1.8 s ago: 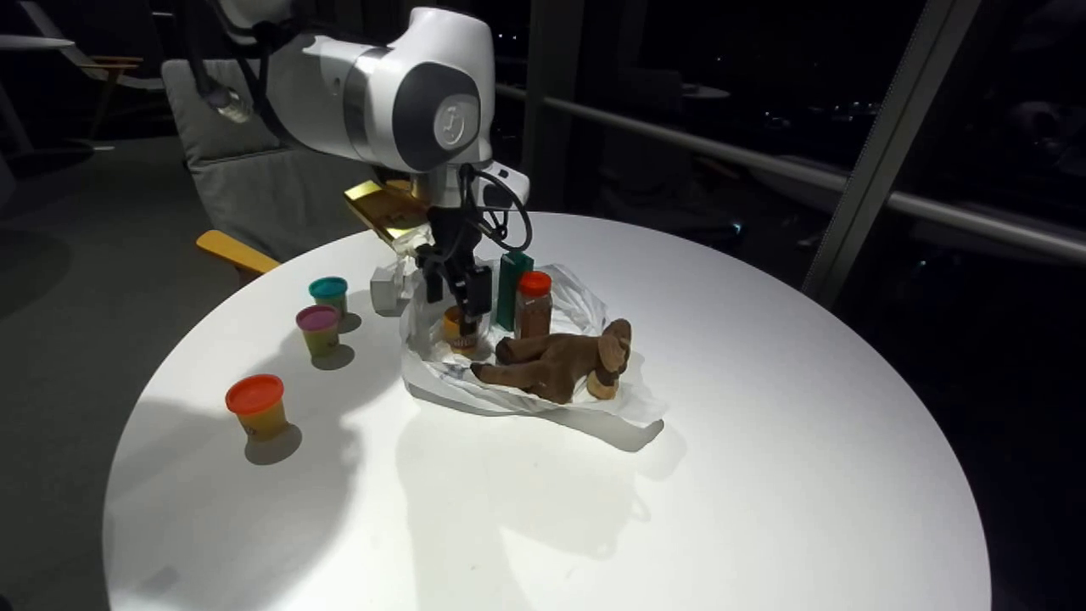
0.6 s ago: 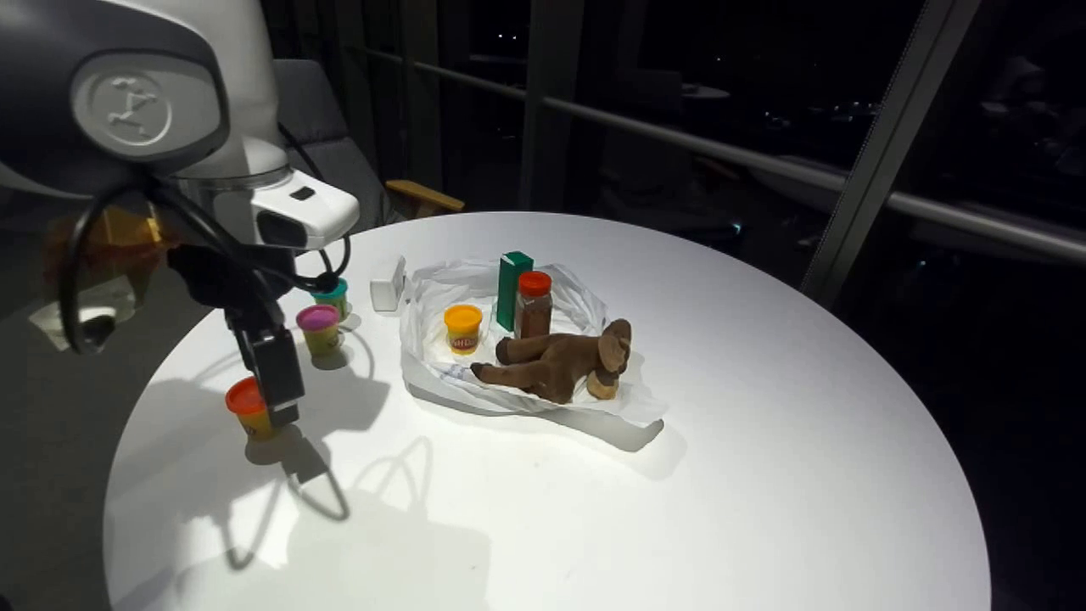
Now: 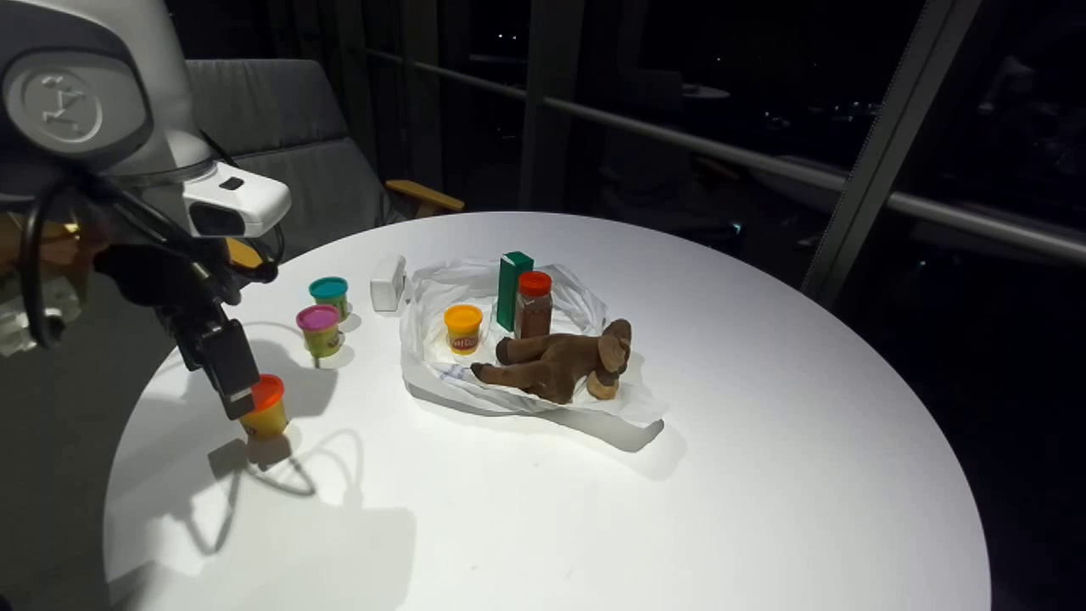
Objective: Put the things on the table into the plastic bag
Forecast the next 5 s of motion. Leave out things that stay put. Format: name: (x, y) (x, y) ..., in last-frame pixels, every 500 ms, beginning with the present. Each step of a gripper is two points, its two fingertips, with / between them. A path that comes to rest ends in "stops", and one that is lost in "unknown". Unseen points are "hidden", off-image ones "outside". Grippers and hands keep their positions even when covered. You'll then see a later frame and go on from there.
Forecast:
red-lidded play dough tub: (258, 407) (258, 407) (258, 407) (261, 409) (278, 360) (332, 324) (392, 290) (450, 260) (470, 283) (467, 302) (467, 304)
gripper: (240, 407)/(201, 364) (251, 416)/(205, 381) (278, 415)/(232, 384) (278, 416)/(253, 399) (294, 373)/(271, 357) (383, 276)/(362, 263) (446, 243)/(426, 231) (465, 270)/(446, 258) (482, 293)/(464, 280) (488, 312)/(466, 295) (492, 269)/(458, 245)

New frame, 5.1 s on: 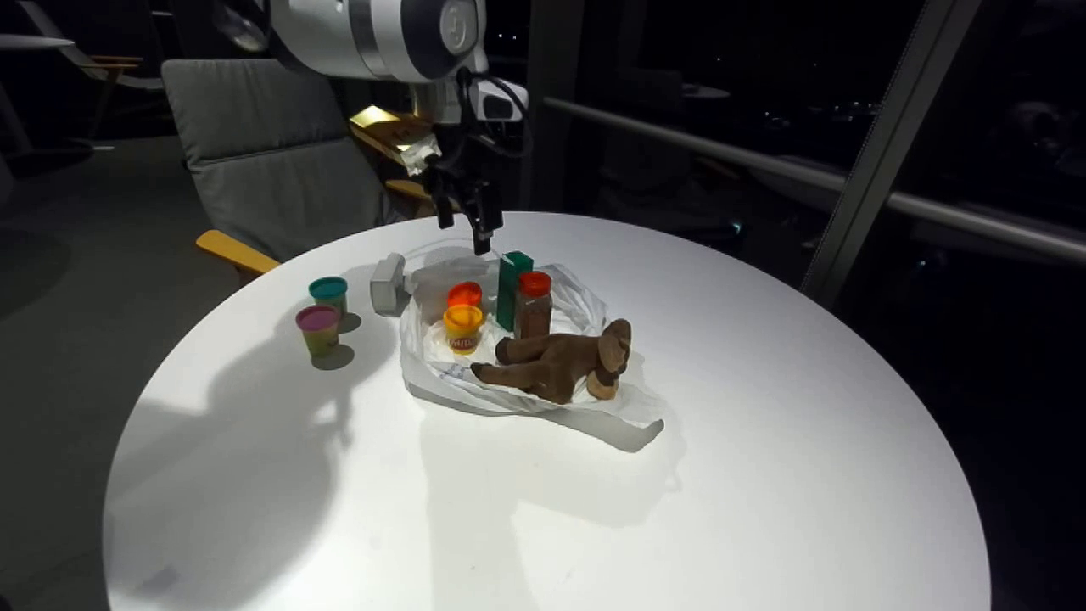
purple-lidded play dough tub: (319, 331) (319, 331) (319, 331) (319, 331) (319, 331) (319, 331) (323, 327) (361, 267) (448, 278) (462, 314) (463, 338)
gripper: (484, 253)/(449, 229) (397, 251)/(361, 226) (323, 309)/(281, 285) (300, 327)/(251, 309) (335, 333)/(284, 321) (347, 330)/(303, 319) (343, 328)/(315, 322) (382, 264)/(356, 257) (476, 273)/(451, 263) (486, 323)/(463, 310) (492, 328)/(456, 305)

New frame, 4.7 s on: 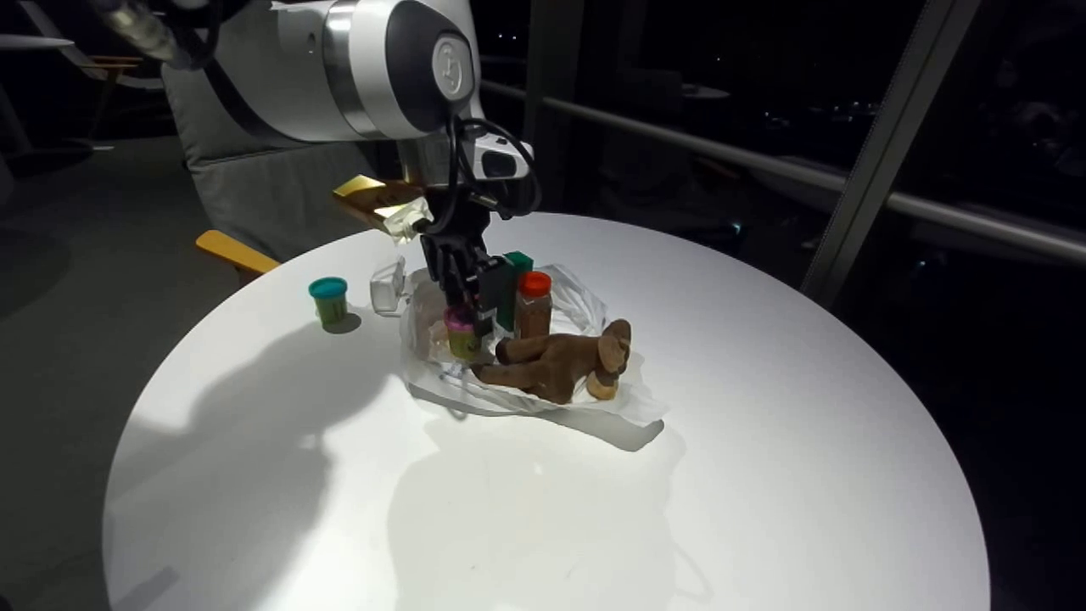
teal-lidded play dough tub: (329, 300) (329, 300) (329, 300) (329, 300) (329, 300) (329, 300) (329, 300) (337, 300) (383, 255) (461, 260) (487, 294)
gripper: (484, 332)/(459, 316) (494, 315)/(456, 291) (416, 263)/(376, 243) (343, 270)/(298, 257) (326, 282)/(278, 272) (336, 292)/(288, 282) (351, 294)/(306, 286) (354, 295)/(327, 290) (398, 249)/(372, 244) (482, 256)/(455, 249) (506, 291)/(480, 280)

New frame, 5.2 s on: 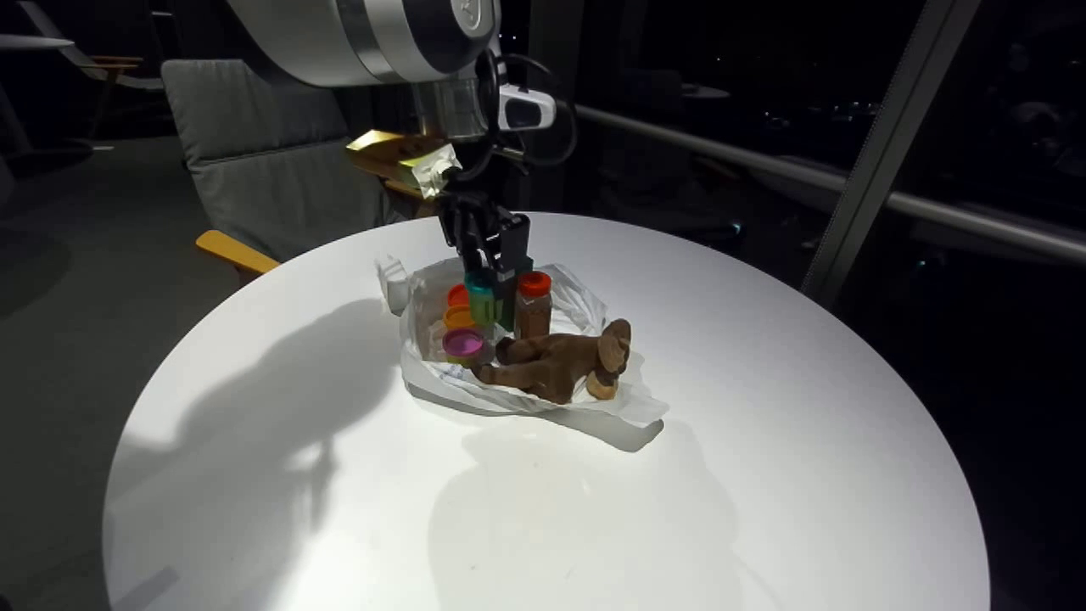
teal-lidded play dough tub: (485, 299) (496, 309) (504, 312) (494, 324) stops
gripper: (503, 295)/(478, 283) (513, 309)/(490, 294) (521, 311)/(498, 295) (523, 307)/(483, 281) (445, 261)/(400, 246) (395, 267)/(339, 268) (385, 254)/(324, 269) (390, 244)/(333, 266) (418, 249)/(365, 271) (426, 261)/(384, 278) (413, 272)/(394, 279)

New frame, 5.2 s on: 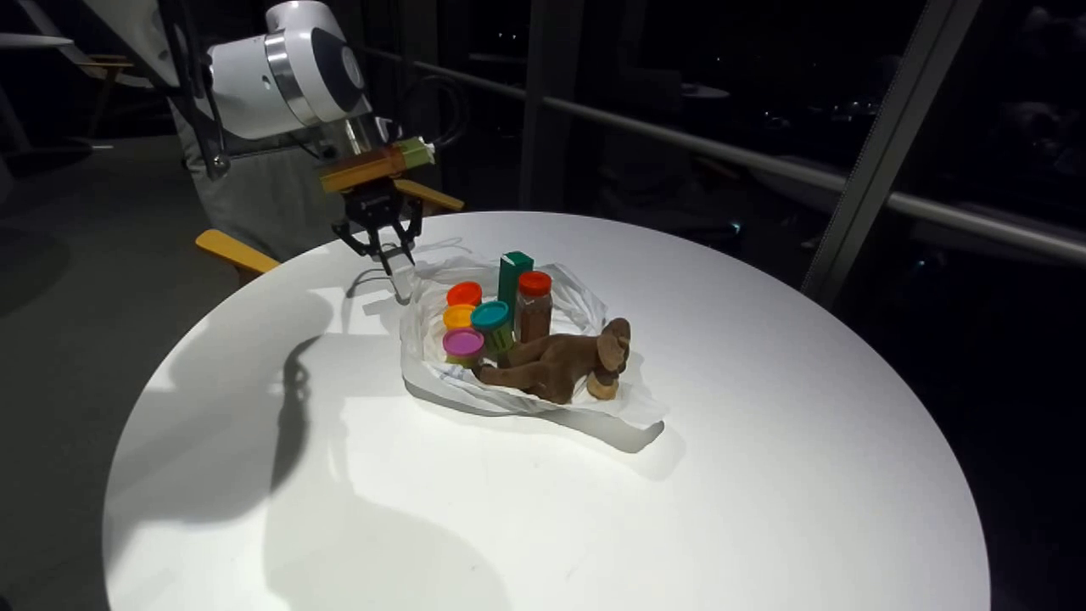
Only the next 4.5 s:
white bottle: (402, 272) (440, 198) (472, 200) (499, 242) (527, 283) (526, 305) (521, 320) (521, 333) stops
gripper: (411, 263)/(392, 270) (440, 182)/(419, 189) (550, 183)/(527, 190) (599, 252)/(573, 253) (564, 292)/(540, 288) (538, 298)/(515, 292) (549, 305)/(506, 293) (550, 276)/(487, 262) (501, 274)/(412, 256) (421, 301)/(311, 261)

